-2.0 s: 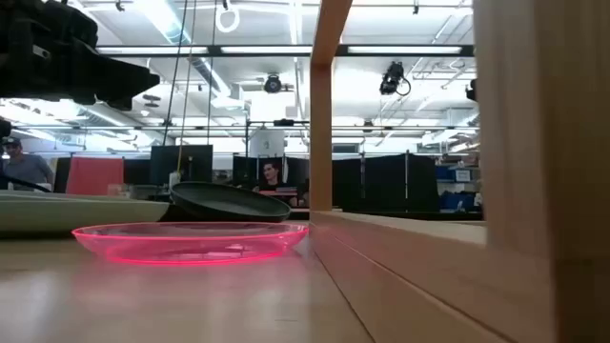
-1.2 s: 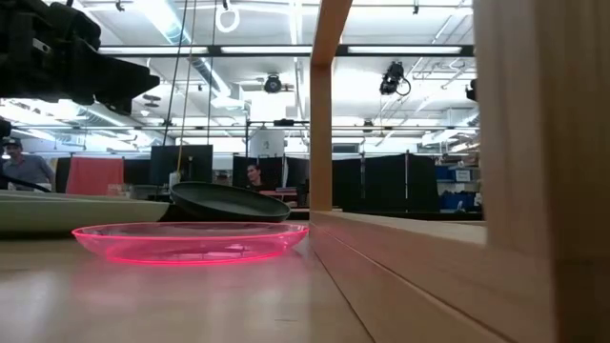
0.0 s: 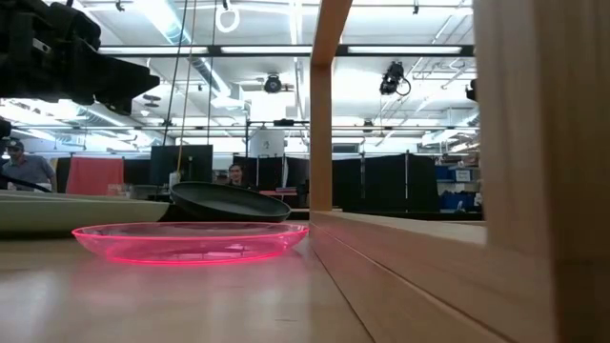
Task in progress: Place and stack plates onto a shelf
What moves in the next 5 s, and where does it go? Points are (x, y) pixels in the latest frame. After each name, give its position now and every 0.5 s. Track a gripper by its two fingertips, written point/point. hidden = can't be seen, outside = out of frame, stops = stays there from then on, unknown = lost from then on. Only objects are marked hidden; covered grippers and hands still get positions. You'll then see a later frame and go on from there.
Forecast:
dark green plate: (231, 202) (231, 202) (231, 202) (231, 202) (231, 202) (231, 202) (231, 202) (231, 202) (236, 204) (245, 207) (254, 210)
wooden shelf: (472, 181) (472, 181) (472, 181) (472, 181) (472, 181) (472, 181) (472, 181) (462, 181) stops
robot's right gripper: (471, 87)/(468, 96) (471, 84)/(468, 94) (472, 69)/(467, 85) (475, 47)/(466, 76) (437, 48)/(442, 72) (366, 75)/(375, 93) (315, 102)/(326, 117) (291, 137)/(302, 151) (290, 148)/(301, 162) (289, 192)/(303, 202) (287, 202)/(302, 211)

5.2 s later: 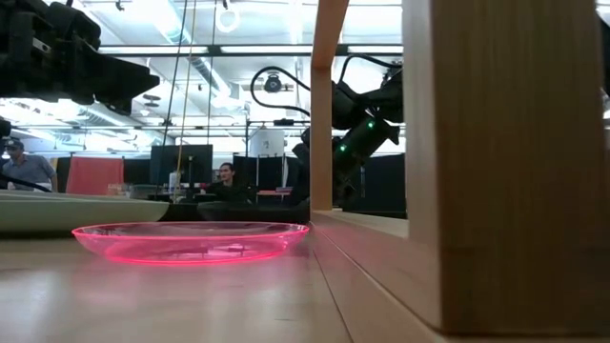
dark green plate: (256, 212) (260, 212) (263, 213) (275, 204) (316, 150) hidden hidden hidden hidden hidden hidden
robot's right gripper: (287, 202)/(302, 211) (298, 216)/(308, 221) (303, 218)/(305, 219) (305, 203)/(306, 203) (336, 143)/(337, 144) (401, 78)/(401, 79) (478, 49)/(478, 50) (573, 51)/(571, 53) outside/(608, 106) outside outside

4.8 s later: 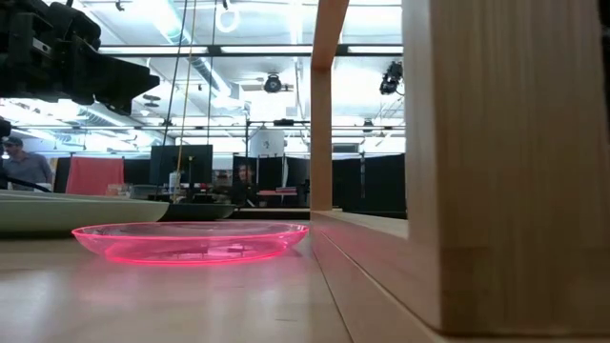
robot's left gripper: (159, 82)/(149, 74) (159, 82)/(149, 74) (159, 82)/(149, 74) (159, 82)/(149, 74) (159, 82)/(149, 74) (164, 53)/(161, 45) (179, 56)/(181, 49) (208, 125)/(213, 122) (204, 182)/(210, 181) (200, 197)/(206, 196) (192, 215)/(197, 216)
robot's right gripper: outside outside outside outside (598, 188)/(582, 198) (495, 144)/(483, 153) (392, 79)/(390, 87) (379, 81)/(380, 89) stops

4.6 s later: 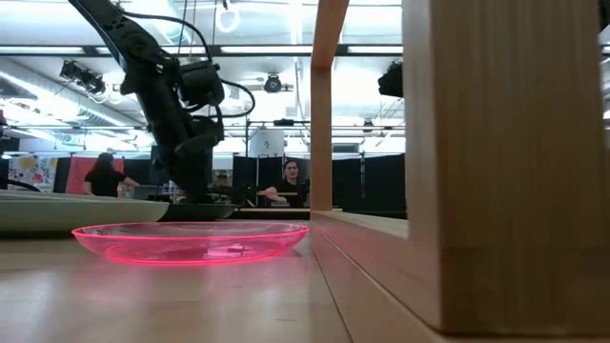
dark green plate: (186, 212) (184, 212) (186, 210) (220, 187) (268, 147) (285, 127) (283, 130) (281, 133) stops
robot's left gripper: (198, 201)/(204, 201) (192, 216)/(197, 217) (197, 213)/(197, 213) (236, 180)/(236, 180) (280, 126)/(280, 126) (271, 129)/(270, 129) (268, 131)/(267, 131) (265, 133)/(264, 133) stops
robot's right gripper: (379, 82)/(380, 90) (379, 82)/(380, 90) (379, 82)/(380, 90) (381, 88)/(385, 97) (384, 99)/(389, 109) (365, 101)/(368, 113) (349, 116)/(353, 128) (324, 102)/(327, 114) (317, 84)/(320, 95) (334, 116)/(340, 123) (323, 129)/(330, 136)

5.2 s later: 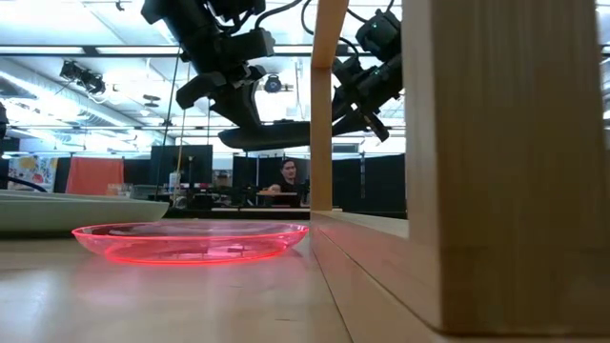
dark green plate: (275, 135) (277, 126) (283, 118) (302, 128) (342, 131) hidden hidden hidden hidden hidden hidden
robot's left gripper: (262, 134)/(262, 135) (263, 133)/(262, 134) (269, 127)/(266, 132) (274, 124)/(268, 131) stops
robot's right gripper: (318, 124)/(324, 132) (322, 128)/(323, 130) (324, 128)/(324, 129) (340, 132)/(341, 132) (370, 136)/(371, 136) (445, 112)/(445, 112) (521, 85)/(520, 86) outside outside outside outside

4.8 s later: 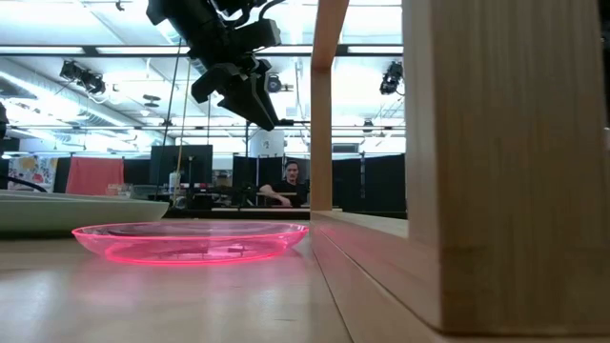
robot's left gripper: (277, 123)/(273, 128) (277, 123)/(273, 128) (277, 123)/(273, 128) (277, 123)/(273, 128) (277, 89)/(272, 89) (191, 66)/(178, 52) (64, 105)/(46, 99) (33, 170)/(22, 176) (59, 186)/(58, 192) (85, 193)/(87, 197) (86, 193)/(88, 197)
robot's right gripper: outside outside outside outside (554, 122)/(538, 131) (435, 67)/(426, 81) (411, 39)/(404, 56) stops

